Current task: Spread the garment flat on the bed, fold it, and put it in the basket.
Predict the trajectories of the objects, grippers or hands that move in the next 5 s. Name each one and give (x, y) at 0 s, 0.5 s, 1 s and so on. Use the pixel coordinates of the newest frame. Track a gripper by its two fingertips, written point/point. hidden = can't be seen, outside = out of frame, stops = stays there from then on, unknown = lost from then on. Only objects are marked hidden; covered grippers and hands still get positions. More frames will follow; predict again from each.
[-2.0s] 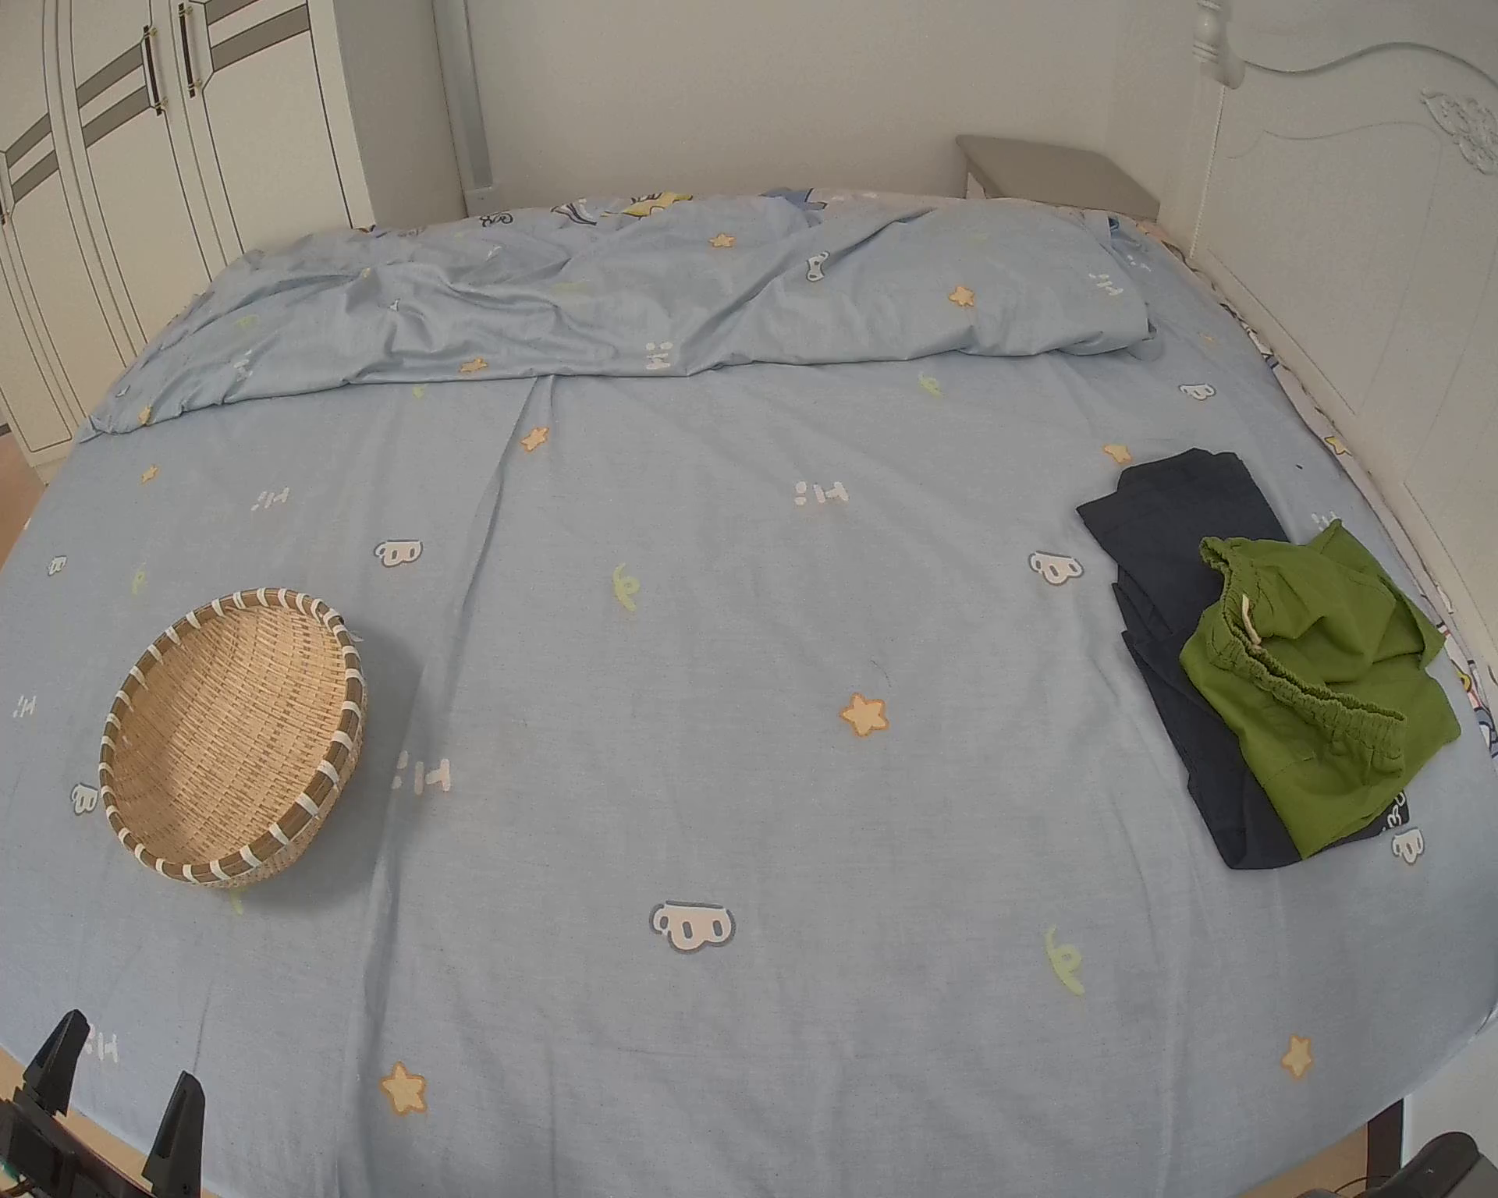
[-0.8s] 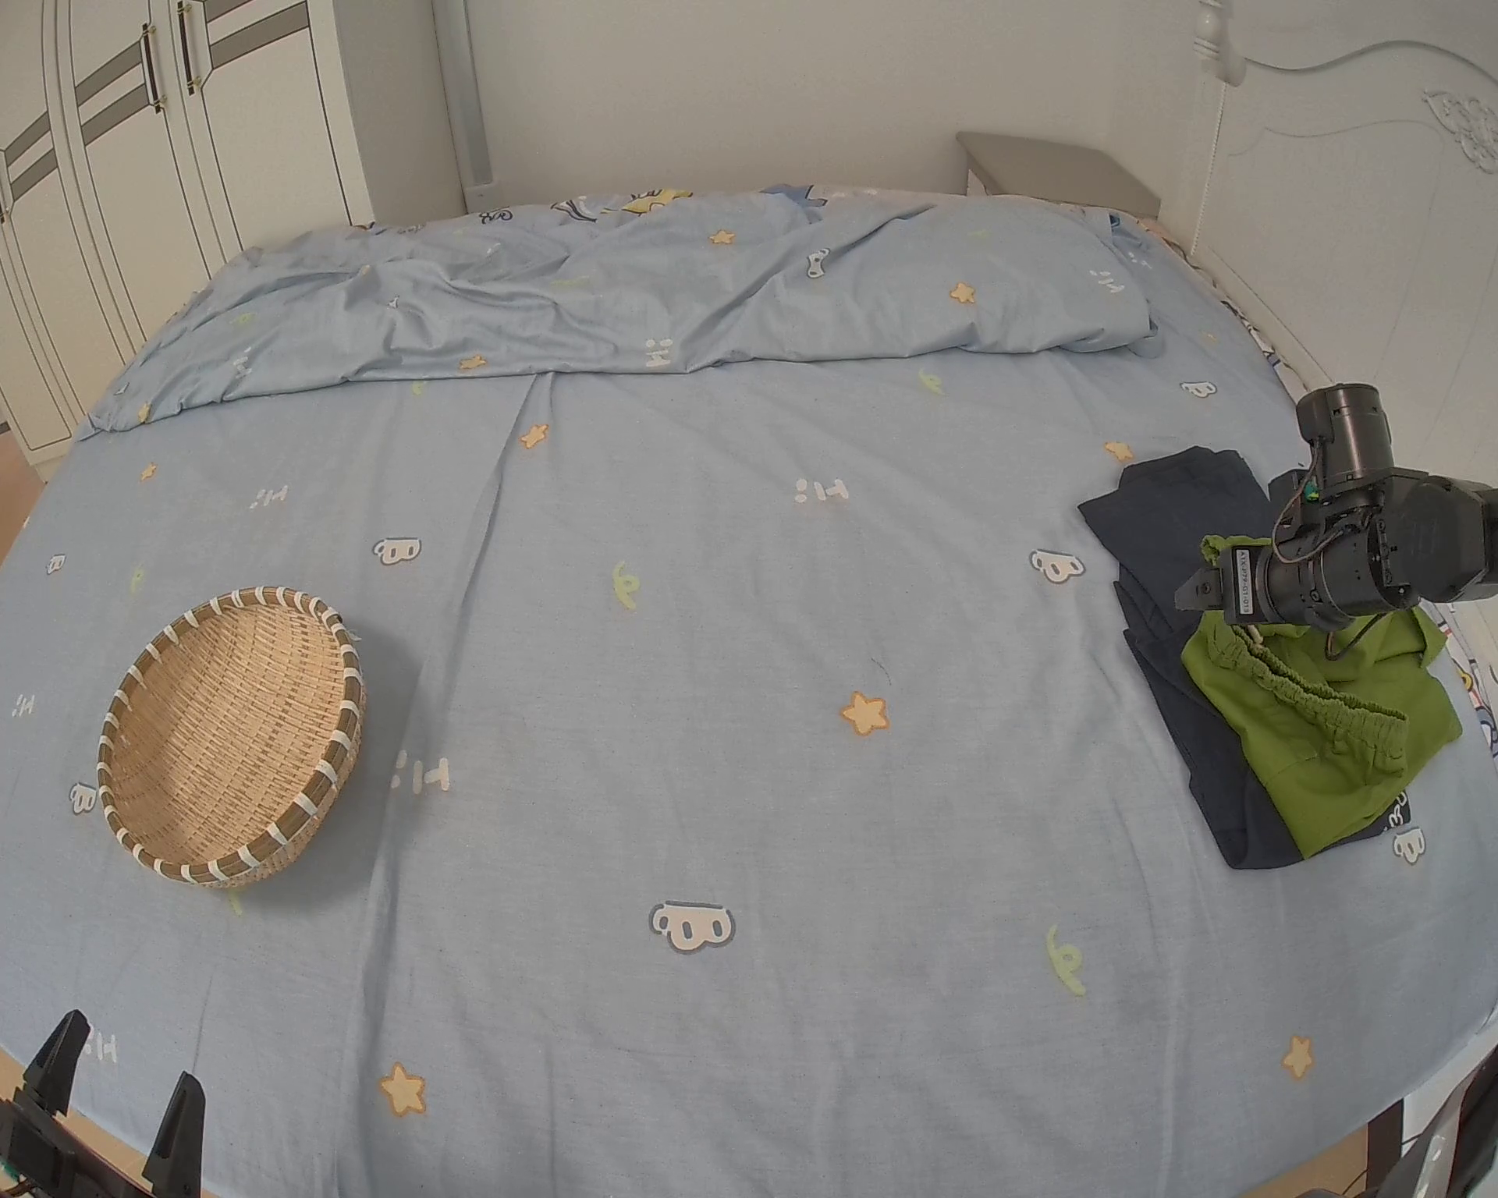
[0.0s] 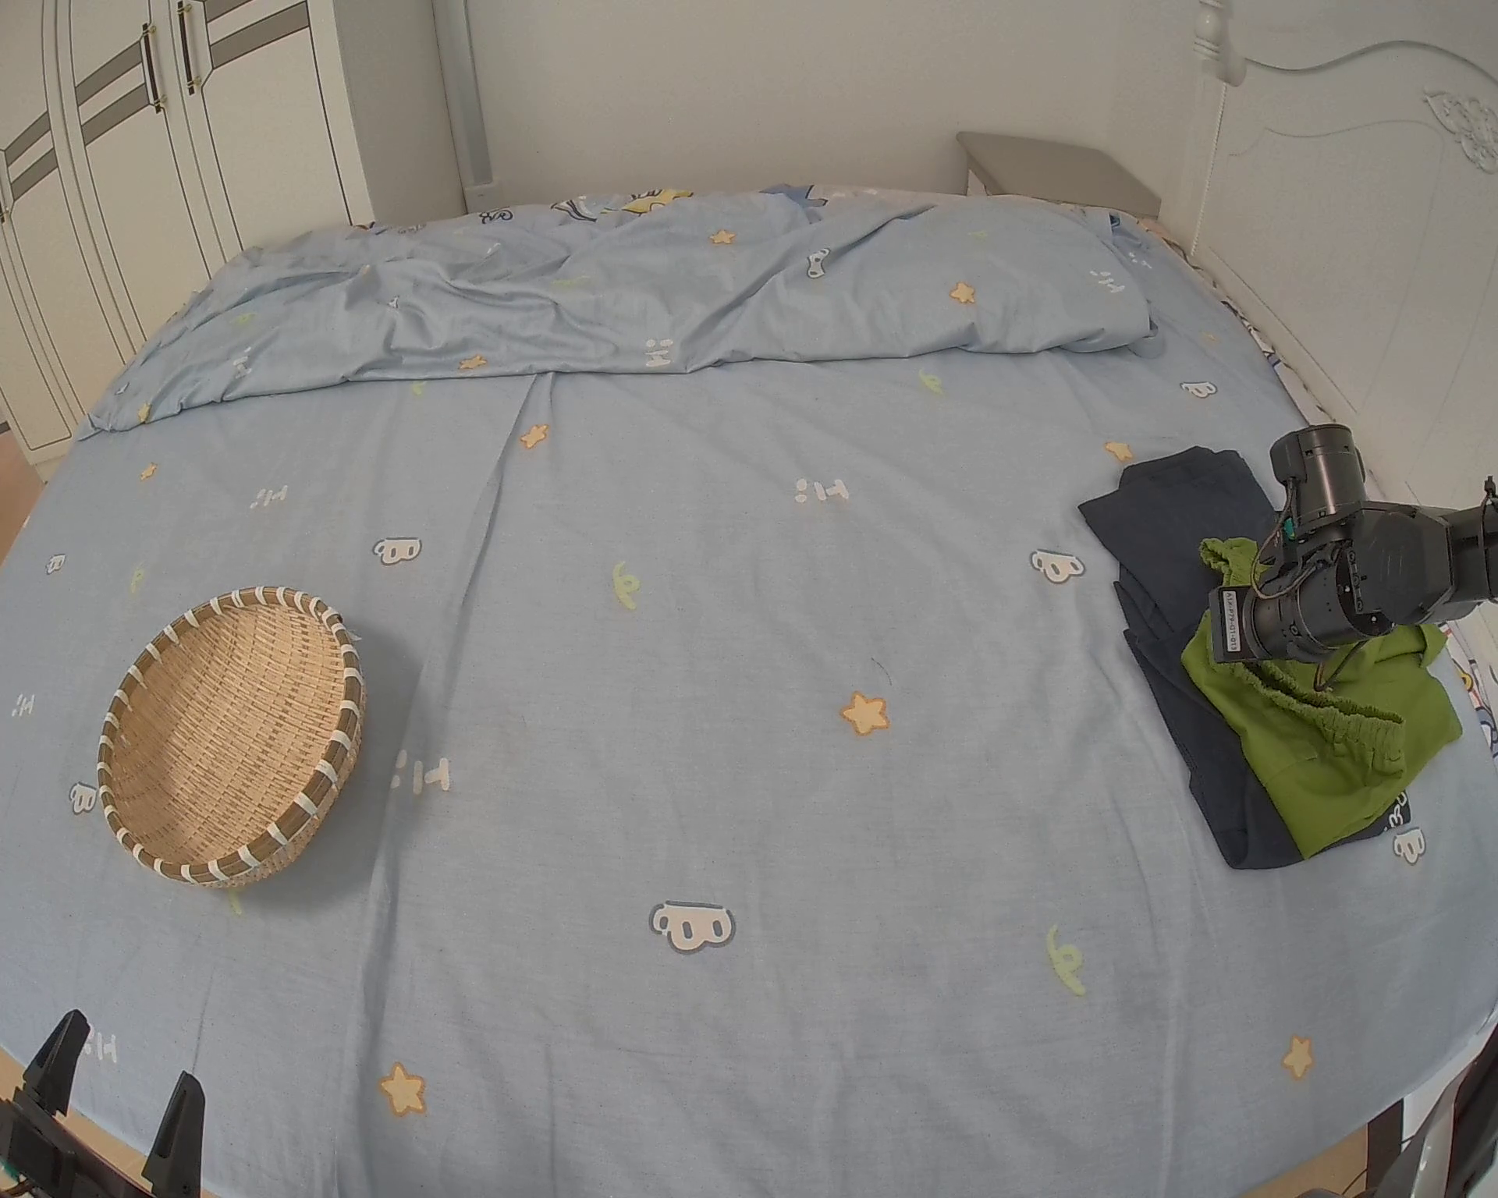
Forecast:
green shorts: (1322, 679) (1288, 673) (1254, 668) (1083, 710) (976, 794) (925, 828) stops
robot's left gripper: (76, 1007)/(182, 1070) (76, 1007)/(182, 1070) (76, 1007)/(182, 1070) (76, 1006)/(182, 1071) (76, 1006)/(182, 1071) (78, 1007)/(185, 1073) (4, 900)/(98, 995) (270, 858)/(341, 897) (560, 1004)/(647, 1008) (594, 1064)/(682, 1064) (633, 1043)/(714, 1036)
robot's right gripper: (1218, 641)/(1231, 640) (1227, 610)/(1235, 609) (1161, 511)/(1171, 513) (912, 465)/(926, 470) (688, 662)/(704, 664) (603, 721)/(783, 730) (732, 644)/(895, 681) (930, 533)/(1047, 612) (1091, 599)/(1168, 678) (1156, 567)/(1219, 653) (1166, 555)/(1228, 643)

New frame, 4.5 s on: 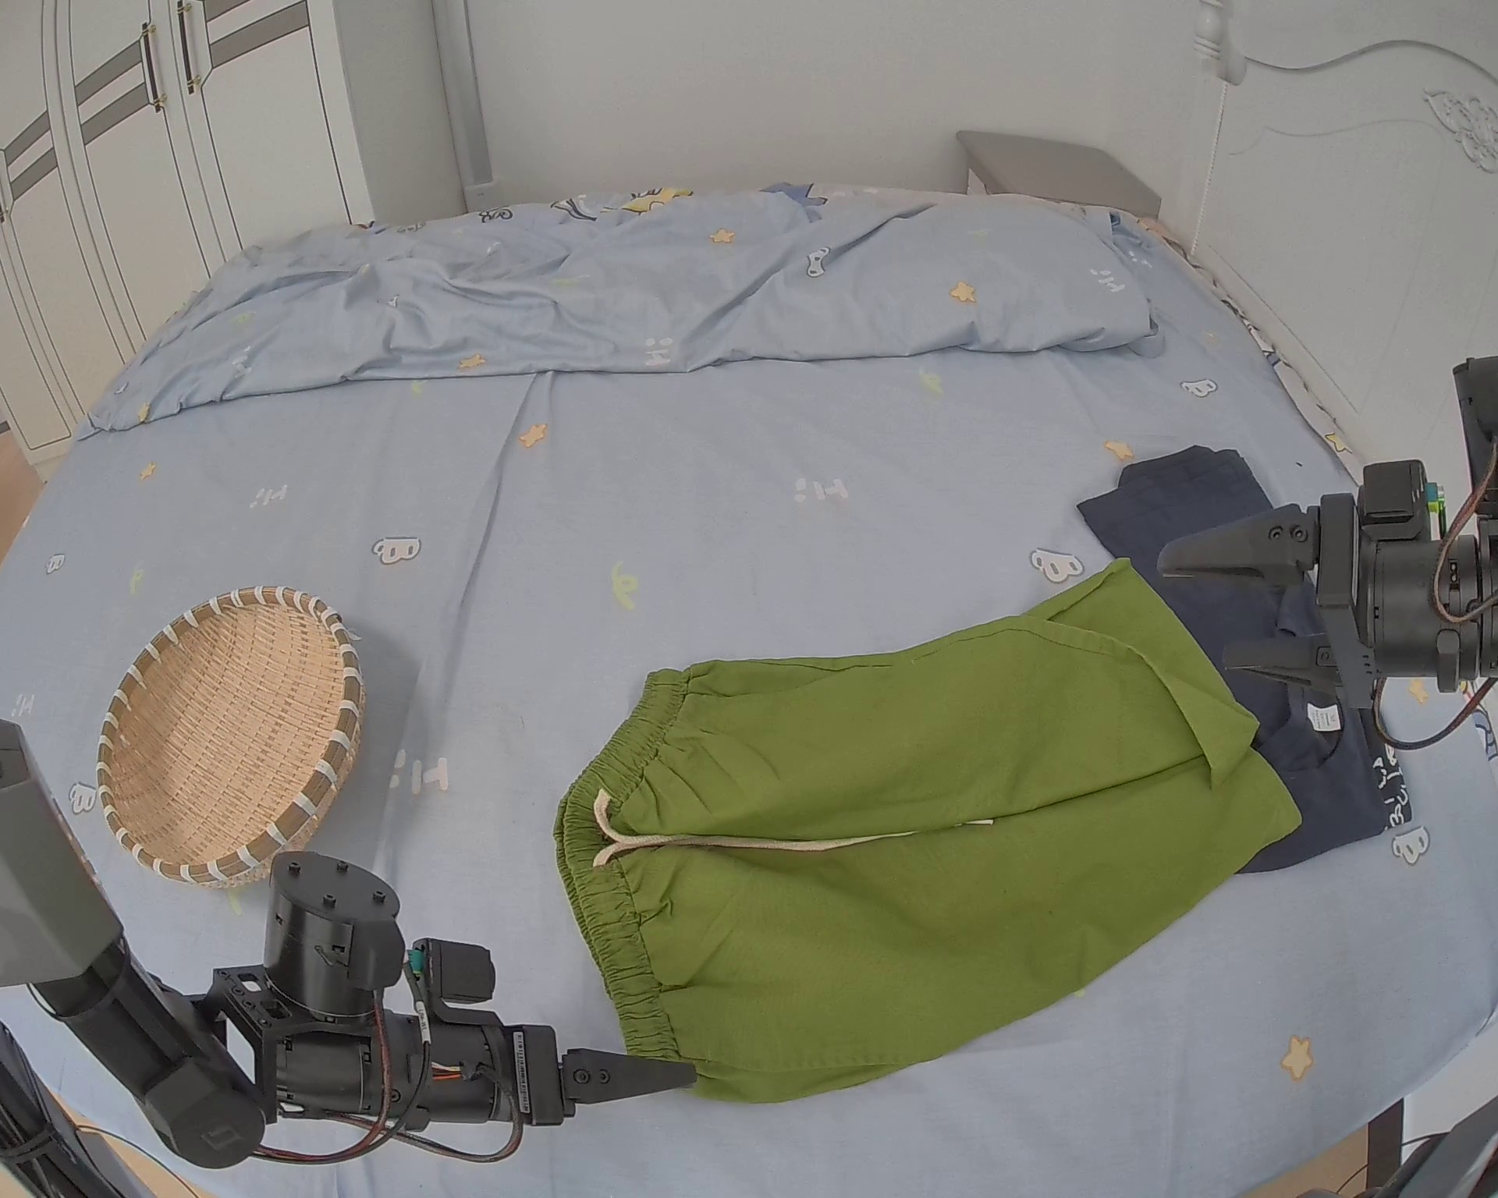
green shorts: (925, 828) (925, 828) (925, 828) (914, 832) (871, 853) (830, 866) (814, 870) (812, 870) (812, 870) (812, 873) (810, 917)
robot's left gripper: (594, 1064)/(682, 1064) (633, 1043)/(714, 1036) (647, 1055)/(698, 1047) (638, 1047)/(646, 1044) (525, 1055)/(532, 1051) (455, 1037)/(460, 1033) (437, 1029)/(442, 1025) (437, 1032)/(442, 1028) (439, 1035)/(444, 1031) (428, 1029)/(433, 1024) (418, 1063)/(423, 1059)
robot's right gripper: (1156, 567)/(1219, 653) (1166, 555)/(1228, 643) (1173, 550)/(1233, 640) (1172, 558)/(1231, 647) (1137, 737)/(1206, 790) (1148, 903)/(1209, 925) (1154, 956)/(1208, 972) (1140, 958)/(1193, 976) (1122, 950)/(1165, 973) (1158, 970)/(1162, 973) (1173, 1028)/(1177, 1030)

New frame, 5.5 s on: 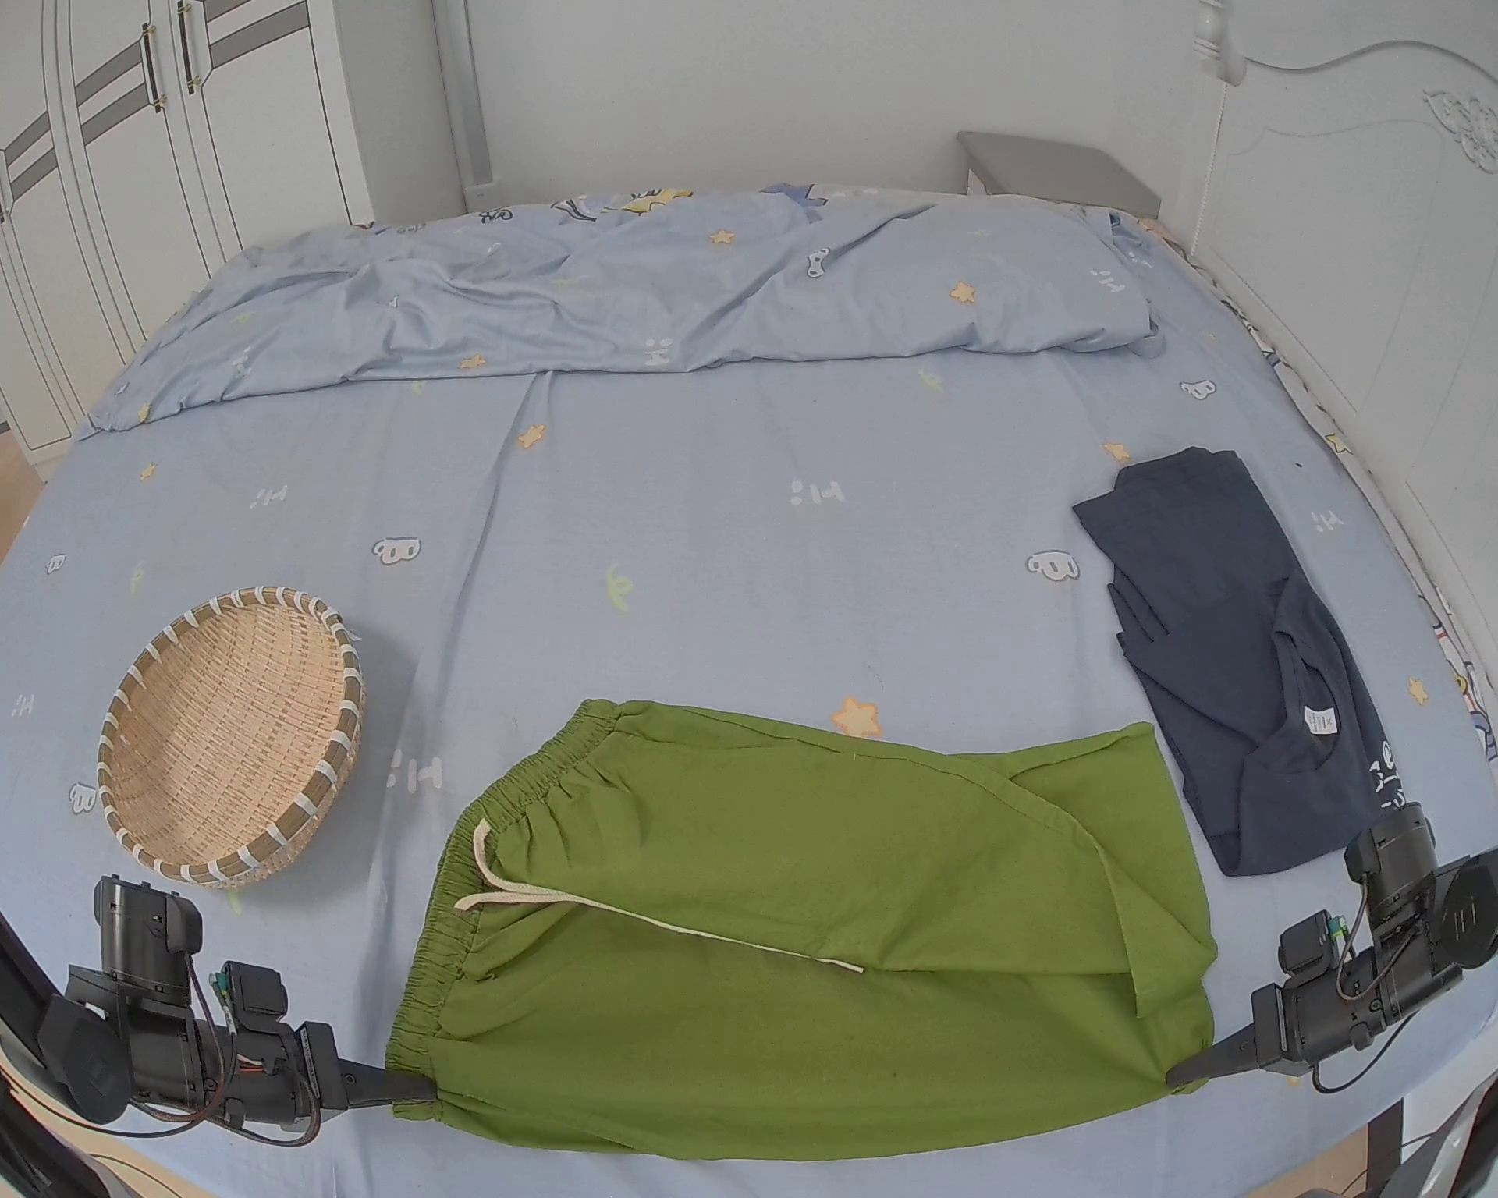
green shorts: (810, 936) (810, 936) (810, 936) (810, 936) (810, 936) (810, 936) (810, 936) (805, 927) (803, 916) stops
robot's left gripper: (416, 1083)/(422, 1080) (395, 1093)/(451, 1064) (371, 1004)/(422, 956) (383, 746)/(440, 673) (468, 635)/(542, 568) (525, 726)/(607, 679) (590, 733)/(598, 730) (568, 691)/(575, 687) (498, 636)/(505, 631) stops
robot's right gripper: (1166, 1078)/(1171, 1079) (1137, 1072)/(1185, 1080) (1167, 1016)/(1210, 1020) (1212, 827)/(1250, 827) (1189, 695)/(1229, 700) (1156, 727)/(1199, 727) (1153, 730)/(1197, 730) (1147, 739)/(1191, 737) (1133, 755)/(1180, 754) (1151, 678)/(1203, 689) (1138, 693)/(1192, 709)

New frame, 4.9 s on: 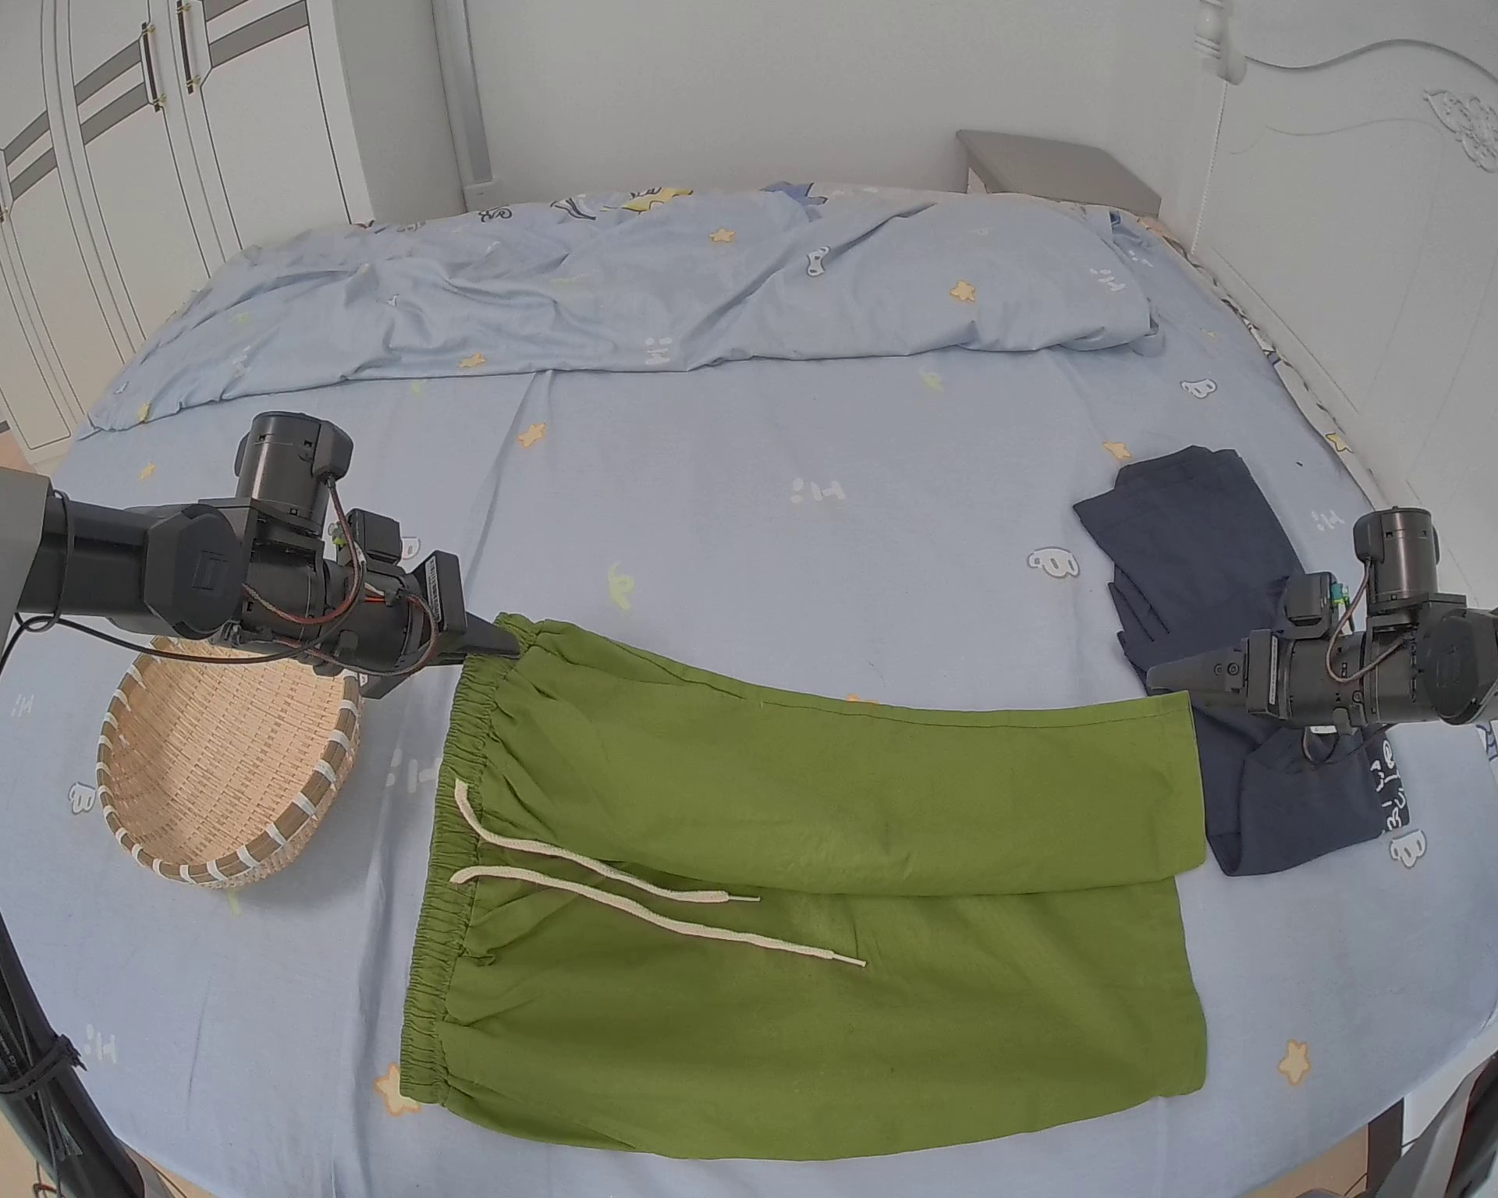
green shorts: (801, 906) (801, 906) (801, 906) (806, 889) (812, 870) (814, 849) (812, 828) (812, 803) (807, 804) (798, 821) (798, 821)
robot's left gripper: (499, 643)/(506, 639) (498, 643)/(505, 638) (497, 644)/(504, 639) (493, 638)/(500, 633) (477, 626)/(484, 622) (467, 608)/(474, 603) (447, 583)/(454, 578) (435, 579)/(441, 575) (433, 583)/(439, 579) (409, 598)/(476, 558) (404, 633)/(476, 587)
robot's right gripper: (1145, 681)/(1198, 697) (1118, 718)/(1172, 731) (1143, 728)/(1147, 728) (1163, 685)/(1167, 686) (1199, 689)/(1202, 688) (1178, 609)/(1182, 608) (1096, 493)/(1101, 494) (1058, 443)/(1063, 444) (1039, 456)/(1044, 456) (992, 480)/(1064, 487) (1045, 507)/(1116, 529)

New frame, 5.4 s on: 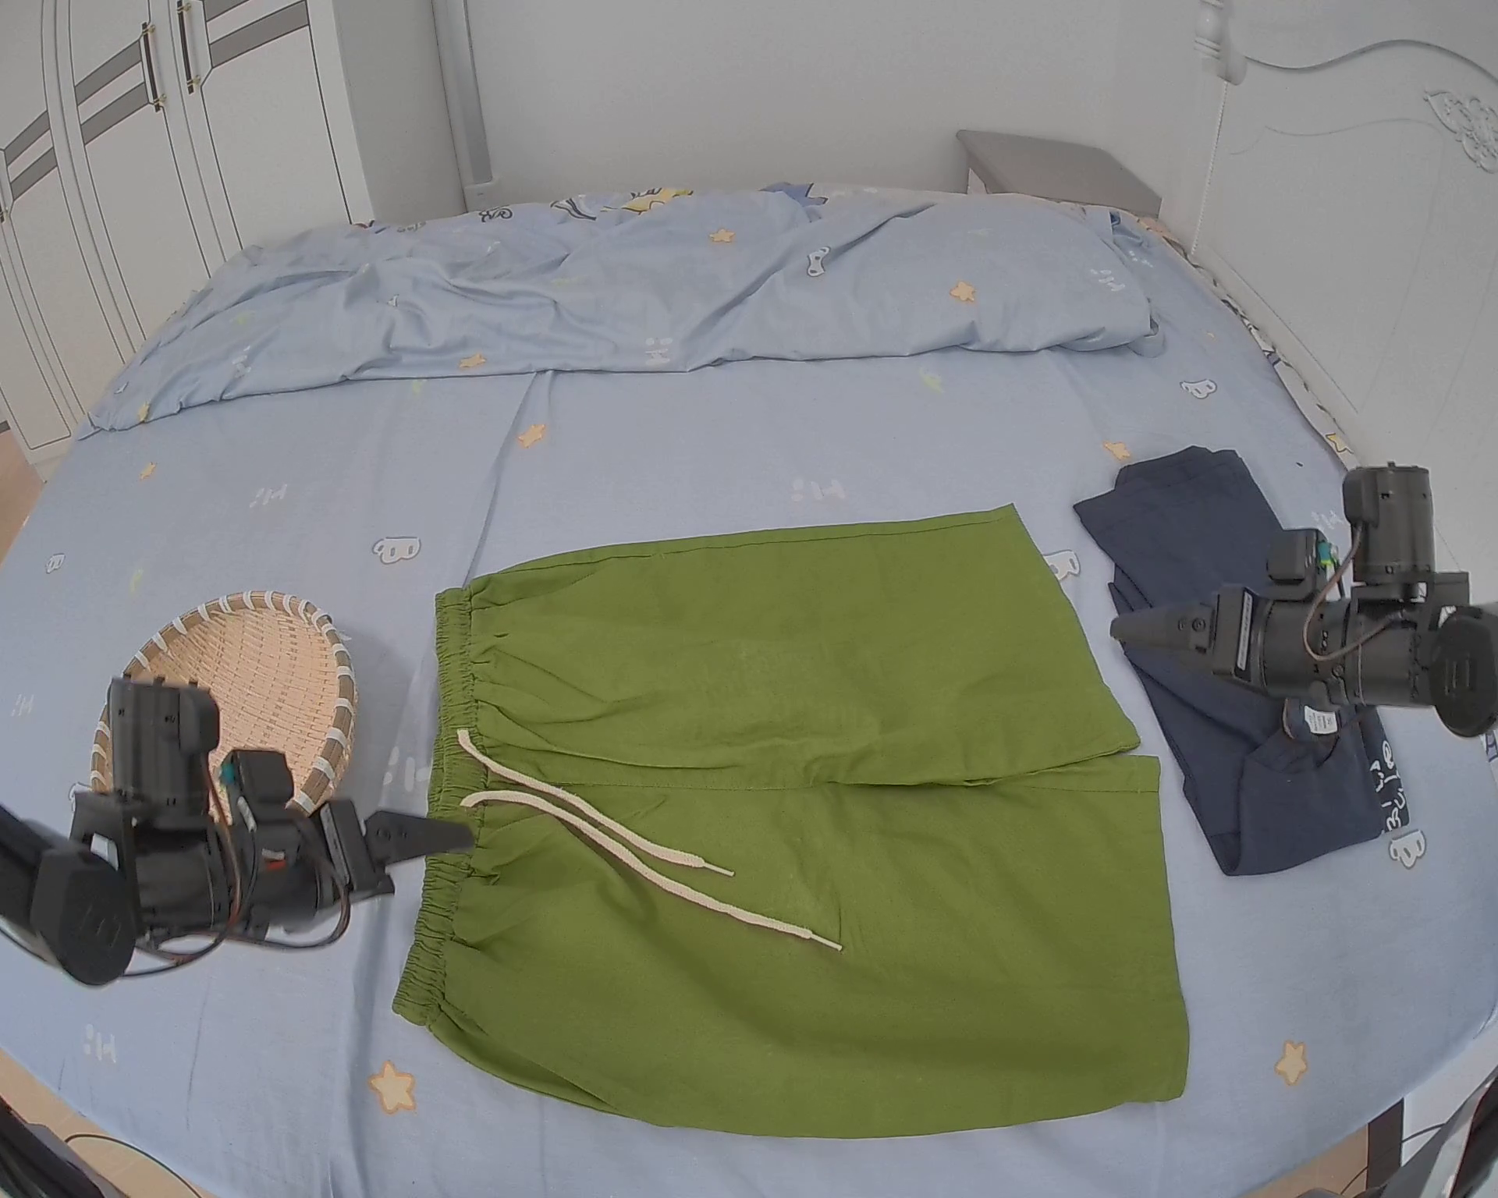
robot's left gripper: (386, 869)/(460, 825) (378, 1005)/(451, 976) (410, 1012)/(482, 983) (405, 1035)/(479, 1012) (424, 988)/(474, 971) (423, 1025)/(430, 1023) (397, 1028)/(404, 1026) (396, 1026)/(403, 1023) (395, 1025)/(403, 1022) (389, 1009)/(397, 1006) (384, 1048)/(391, 1045)
robot's right gripper: (1108, 632)/(1176, 655) (1149, 723)/(1212, 735) (1154, 721)/(1216, 732) (1155, 718)/(1216, 730) (1155, 718)/(1216, 730) (1154, 777)/(1216, 785) (1137, 991)/(1203, 981) (1116, 1125)/(1175, 1100) (1088, 1115)/(1141, 1092) (1109, 1108)/(1124, 1104) (1140, 1131)/(1144, 1130)

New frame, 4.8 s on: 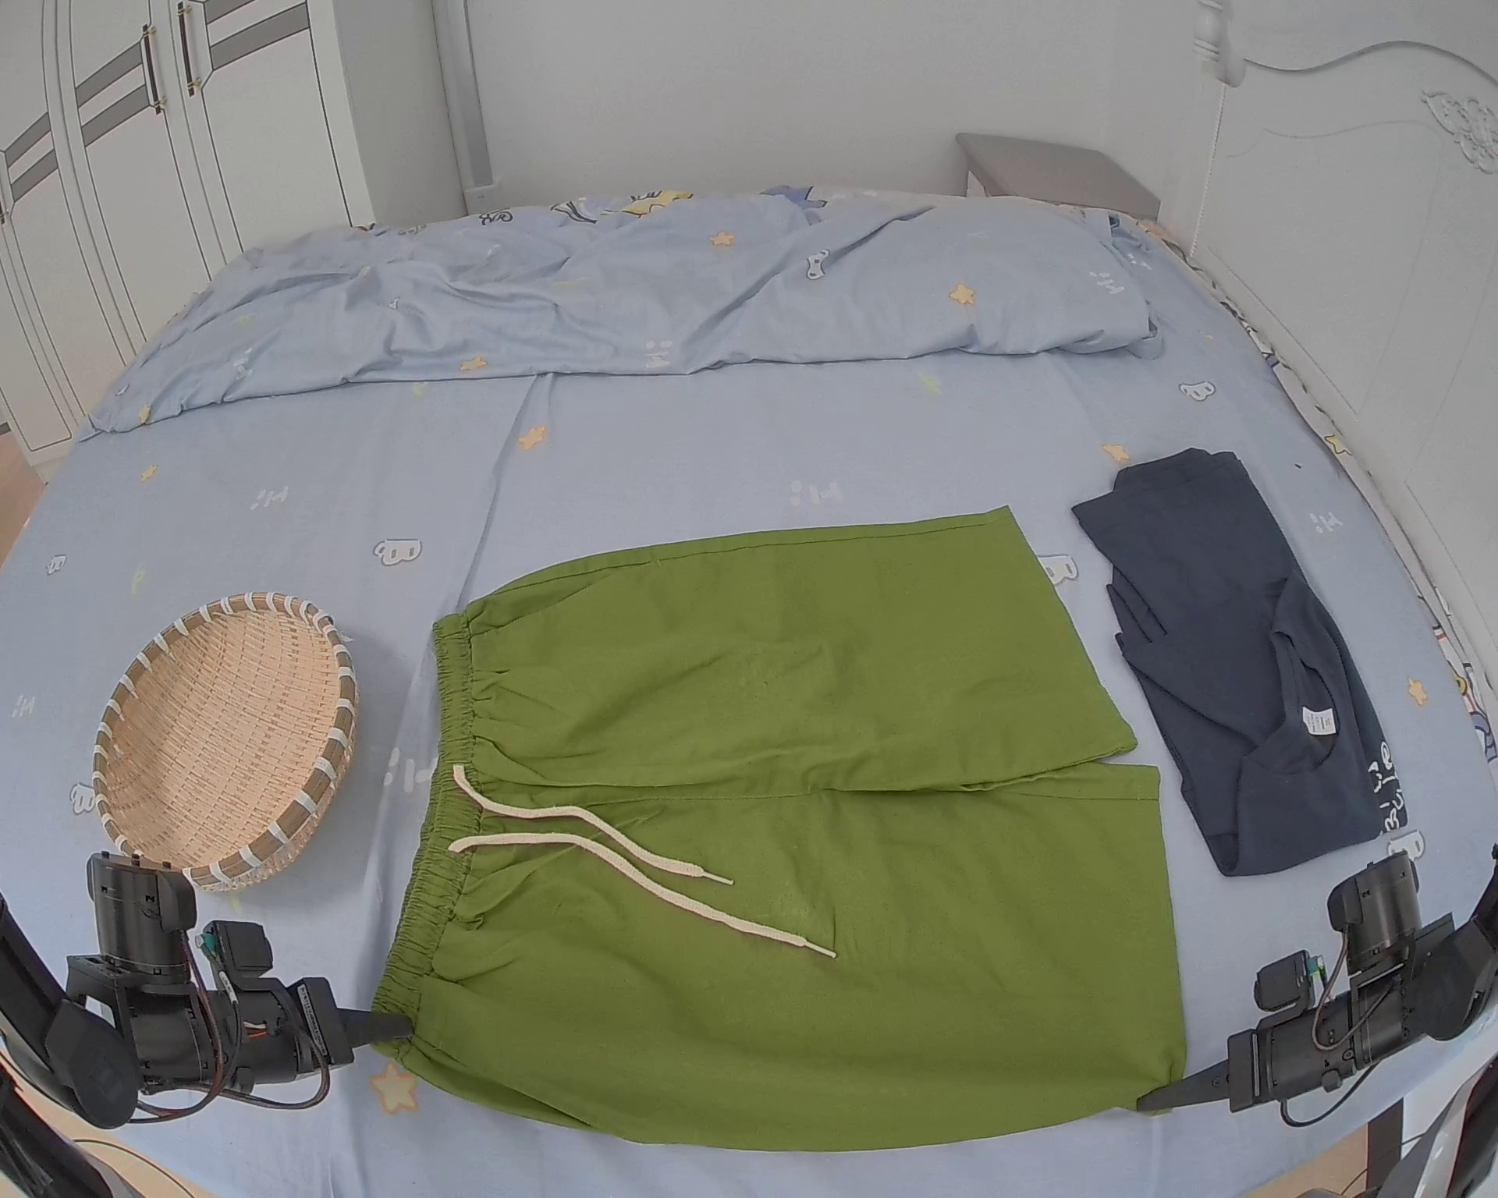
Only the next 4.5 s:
green shorts: (791, 835) (786, 854) (792, 806) (797, 728) (788, 680) (781, 660) (776, 662) (772, 664) (768, 662) (744, 681)
robot's left gripper: (389, 1016)/(397, 1014) (365, 1071)/(372, 1068) (349, 1002)/(356, 997) (338, 769)/(344, 758) (367, 684)/(374, 673) (348, 663)/(354, 653) (363, 664)/(369, 654) (371, 645)/(377, 635) (380, 636)/(385, 627) (381, 674)/(436, 587)
robot's right gripper: (1134, 1106)/(1138, 1106) (1151, 1147)/(1156, 1146) (1191, 956)/(1195, 955) (1193, 620)/(1196, 624) (1125, 496)/(1130, 500) (1080, 448)/(1085, 452) (1073, 471)/(1077, 475) (1070, 469)/(1075, 472) (1055, 480)/(1062, 484) (1017, 510)/(1077, 544)

